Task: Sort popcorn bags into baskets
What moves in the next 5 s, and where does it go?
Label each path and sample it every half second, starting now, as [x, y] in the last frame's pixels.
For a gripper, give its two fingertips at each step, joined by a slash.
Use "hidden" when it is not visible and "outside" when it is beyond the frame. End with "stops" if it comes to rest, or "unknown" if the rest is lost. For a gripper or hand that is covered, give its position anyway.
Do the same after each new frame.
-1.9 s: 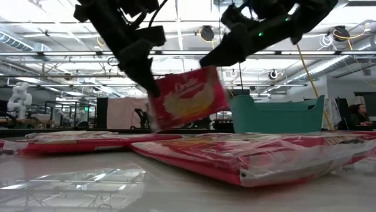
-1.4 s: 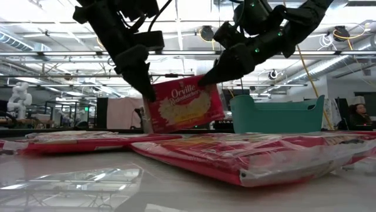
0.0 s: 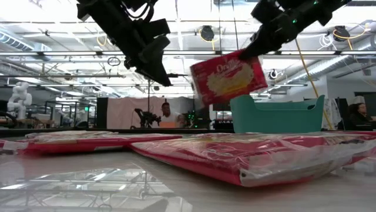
red popcorn bag: [229, 78] [242, 65] [253, 68] [253, 58] [257, 50] [255, 48] [249, 53] [256, 57] [265, 76] [262, 90] [258, 96]
robot's left gripper: [168, 85]/[170, 85] [186, 65]/[187, 65] [196, 47]/[198, 46] [213, 31]/[220, 28] [231, 42]/[238, 39] [237, 32]/[237, 31] [231, 32]/[232, 32] [243, 38]/[244, 38] [252, 60]/[253, 60] [255, 70]/[256, 69] [253, 72]/[255, 71]
robot's right gripper: [242, 54]/[242, 54] [255, 43]/[255, 43] [265, 47]/[265, 47] [266, 39]/[266, 39] [271, 32]/[271, 32] [272, 31]/[272, 31] [270, 21]/[274, 21] [269, 14]/[271, 18] [272, 25]/[273, 28] stops

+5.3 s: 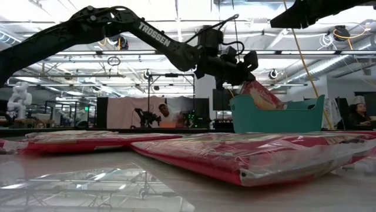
robot's left gripper: [254, 77]/[255, 76] [251, 68]/[252, 68] [249, 77]/[251, 76] [244, 81]/[250, 78] [240, 81]/[250, 78] [244, 74]/[249, 73] [245, 82]/[245, 82] [175, 95]/[176, 95] [104, 115]/[112, 112] [84, 120]/[98, 120] [74, 141]/[86, 140]
robot's right gripper: [271, 21]/[272, 24] [271, 19]/[272, 22] [271, 19]/[272, 22] [271, 19]/[272, 22] [271, 21]/[272, 24] [274, 28]/[274, 31] [272, 39]/[271, 45] [269, 52]/[267, 60] [263, 64]/[259, 73] [249, 70]/[244, 80] [239, 68]/[234, 77]

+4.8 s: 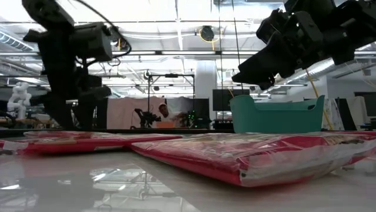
red popcorn bag: [70, 136] [65, 134] [79, 123] [101, 115] [113, 105] [123, 95] [160, 83] [201, 96] [210, 104] [211, 104] [214, 90]
robot's left gripper: [73, 135]/[89, 135] [84, 136]/[85, 136] [120, 103]/[120, 103] [138, 89]/[138, 89] [143, 69]/[143, 69] [145, 53]/[146, 53] [142, 45]/[146, 38] [170, 56]/[178, 47] [186, 89]/[192, 87] [190, 99]/[191, 99] [198, 81]/[198, 81]
robot's right gripper: [241, 68]/[236, 77] [238, 70]/[233, 77] [231, 71]/[230, 79] [156, 80]/[165, 90] [134, 103]/[147, 110] [146, 107]/[147, 107] [190, 83]/[190, 83] [226, 90]/[226, 90] [235, 99]/[235, 99] [234, 99]/[232, 99] [257, 80]/[256, 78]

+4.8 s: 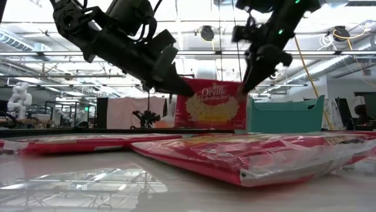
red popcorn bag: [211, 104] [219, 69] [240, 54] [259, 65] [262, 79] [263, 92] hidden hidden hidden hidden hidden
robot's left gripper: [193, 93]/[194, 93] [203, 63]/[204, 62] [224, 45]/[225, 45] [245, 60]/[246, 60] [245, 75]/[245, 74] [250, 85]/[251, 85] [247, 96]/[248, 95] [246, 95]/[249, 94] [237, 80]/[244, 77] [244, 75]/[248, 73] [255, 91]/[260, 90]
robot's right gripper: [248, 88]/[246, 86] [269, 73]/[268, 72] [269, 78]/[269, 78] [270, 77]/[270, 77] [270, 76]/[270, 76] [268, 72]/[268, 71] [271, 58]/[271, 58] [276, 48]/[276, 48] [279, 57]/[279, 57] [292, 79]/[292, 80] [314, 87]/[312, 88]

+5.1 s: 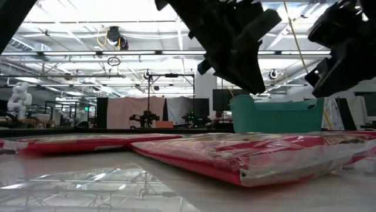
red popcorn bag: [323, 140] [323, 140] [314, 141] [256, 132] [224, 110] [226, 104] [221, 104] [229, 99] [236, 100] [234, 98] [226, 88]
robot's left gripper: [256, 89]/[261, 88] [242, 102]/[247, 103] [223, 81]/[228, 80] [225, 82]/[229, 81] [216, 77]/[220, 80] [207, 79]/[220, 86] [199, 101]/[205, 103] [207, 98]/[207, 99] [214, 97]/[214, 97] [217, 94]/[217, 94] [191, 65]/[197, 65]
robot's right gripper: [322, 88]/[318, 90] [324, 117]/[301, 118] [304, 149]/[290, 140] [269, 116]/[269, 116] [250, 79]/[250, 79] [242, 67]/[242, 67] [237, 69]/[237, 69] [238, 68]/[238, 69] [244, 76]/[243, 78] [247, 82]/[246, 82] [244, 57]/[244, 57]

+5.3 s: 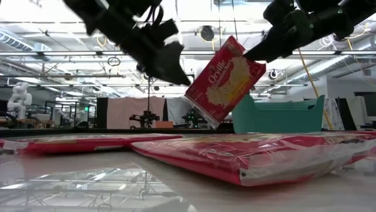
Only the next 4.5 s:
red popcorn bag: [224, 82] [219, 68] [217, 75] [193, 93] [189, 109] [193, 114] [193, 115] [218, 98] [243, 75] [258, 77]
robot's left gripper: [182, 84]/[190, 85] [186, 86]/[189, 84] [188, 84]/[189, 84] [169, 89]/[170, 89] [165, 99]/[165, 99] [168, 103]/[168, 103] [170, 102]/[170, 102] [170, 96]/[173, 97] [173, 94]/[176, 93] [181, 86]/[183, 85]
robot's right gripper: [245, 55]/[245, 55] [240, 44]/[240, 44] [243, 54]/[243, 54] [245, 59]/[245, 63] [220, 60]/[221, 63] [211, 91]/[213, 90] [213, 99]/[213, 99] [237, 84]/[237, 84] [262, 49]/[262, 49] [273, 62]/[273, 62]

